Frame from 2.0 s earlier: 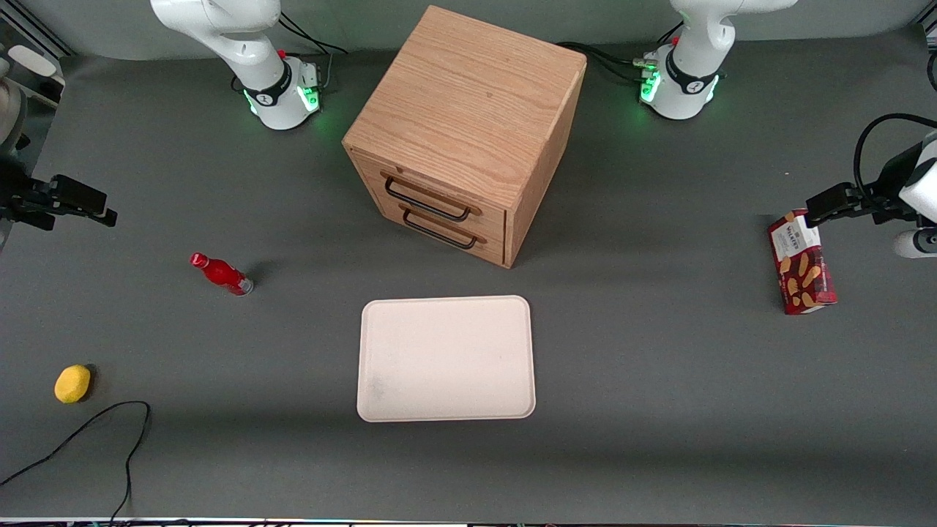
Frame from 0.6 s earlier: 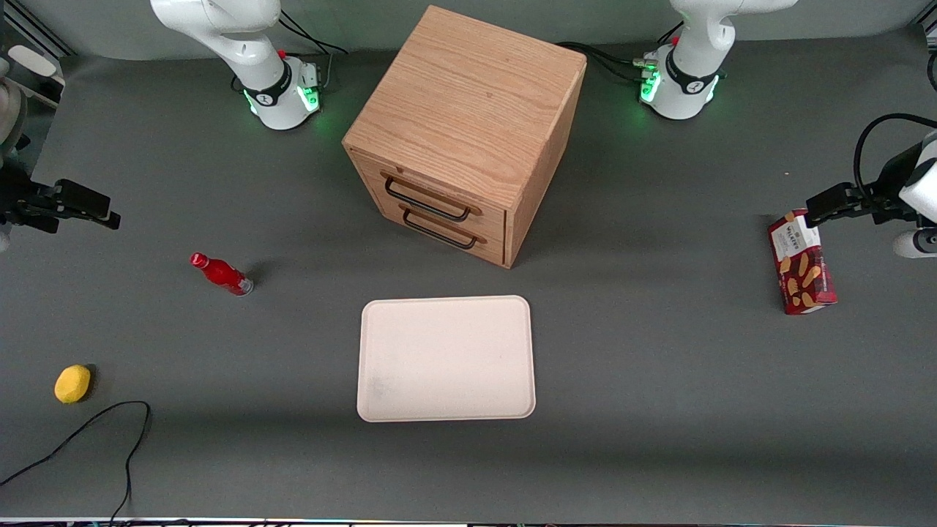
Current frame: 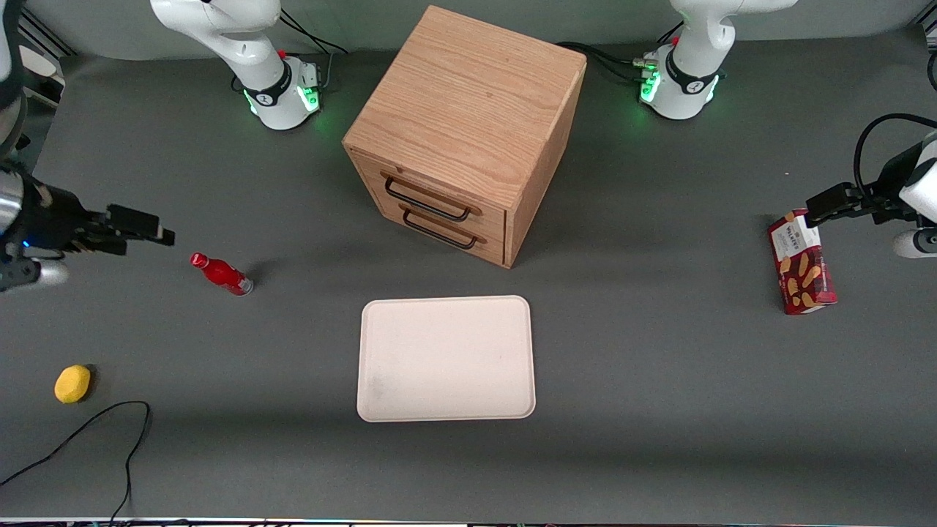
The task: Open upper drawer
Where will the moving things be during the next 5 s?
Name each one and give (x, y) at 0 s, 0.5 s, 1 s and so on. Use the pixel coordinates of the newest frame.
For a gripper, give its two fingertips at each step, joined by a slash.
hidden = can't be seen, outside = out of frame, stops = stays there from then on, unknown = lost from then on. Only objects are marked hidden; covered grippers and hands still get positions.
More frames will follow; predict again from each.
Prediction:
gripper: (131, 251)/(175, 242) (204, 275)/(247, 254) (272, 270)/(307, 230) (320, 265)/(347, 224) (360, 253)/(384, 211) (384, 247)/(407, 206) (393, 240)/(416, 199) (399, 239)/(422, 199) (404, 241)/(427, 202) (407, 243)/(430, 204) (406, 249)/(428, 209)

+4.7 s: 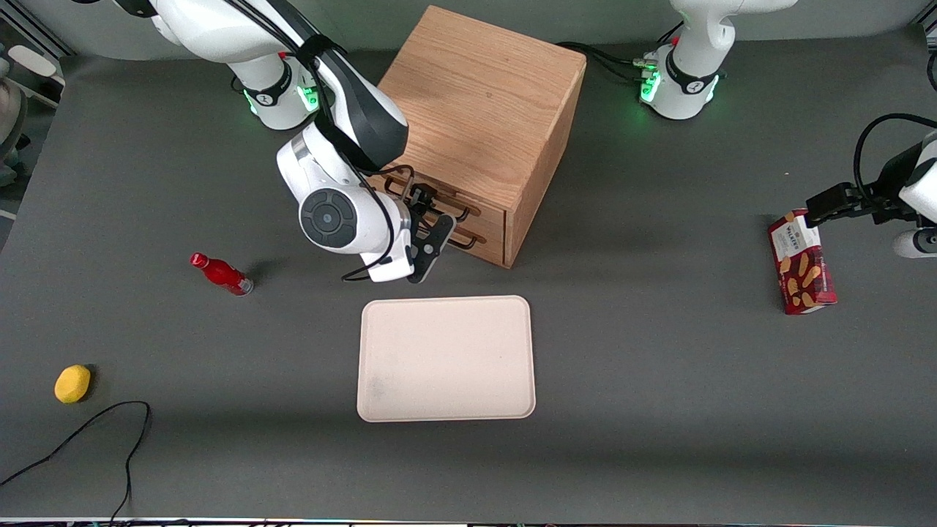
wooden upper drawer with black handle: (455, 146) (453, 150) (451, 153) (449, 159) (446, 164) (440, 174) (438, 179) (433, 188) (428, 197) (423, 206) (420, 215)
gripper: (408, 244)/(430, 205) (402, 252)/(424, 213) (399, 256)/(421, 217) (395, 260)/(418, 221) (392, 263)/(415, 224) (383, 277)/(406, 237) (381, 287)/(404, 248) (376, 300)/(399, 260) (373, 314)/(395, 272) (367, 324)/(389, 282) (358, 333)/(379, 291)

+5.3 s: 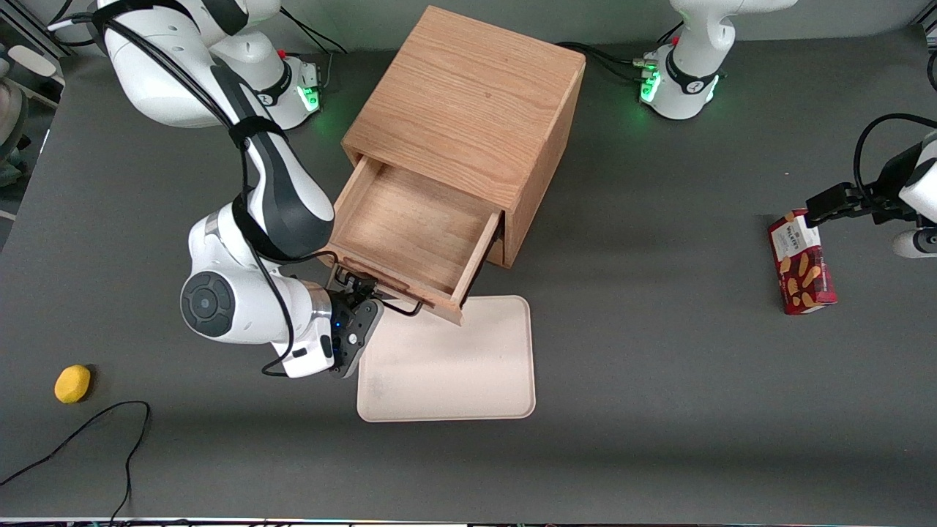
wooden upper drawer with black handle: (417, 220) (414, 225) (411, 232) (407, 238) (404, 242) (402, 246) (400, 251) stops
gripper: (356, 339)/(377, 296) (356, 345)/(377, 302) (351, 354)/(372, 310) (341, 359)/(364, 316) (337, 366)/(360, 322) (333, 376)/(358, 333) (332, 382)/(357, 339) (329, 383)/(355, 339) (328, 384)/(354, 340) (316, 390)/(343, 346) (298, 388)/(326, 343)

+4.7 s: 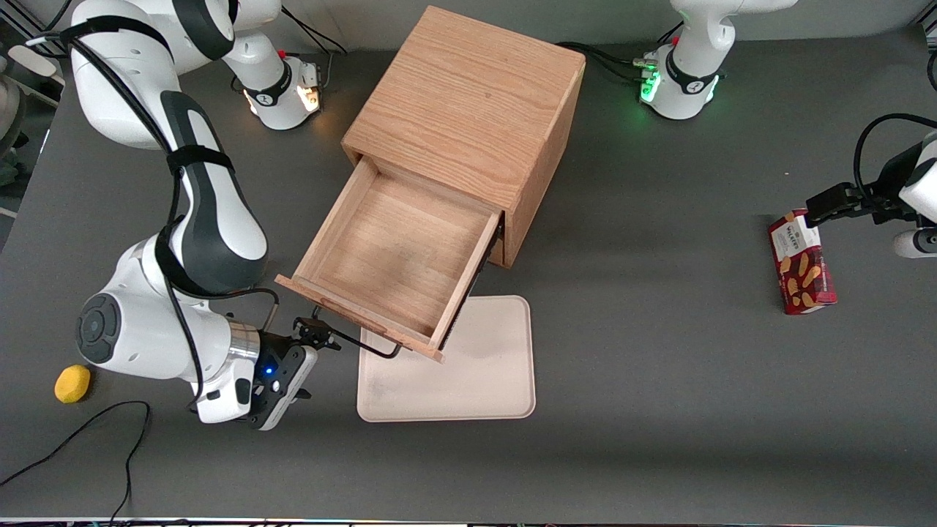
gripper: (309, 393)/(337, 349) (287, 383)/(315, 337) (216, 335)/(249, 290) (174, 268)/(219, 239) (147, 208)/(199, 192) (131, 203)/(183, 194) (126, 214)/(177, 212) (102, 220)/(154, 219) (92, 221)/(144, 219) (85, 221)/(139, 218) (59, 210)/(113, 209)

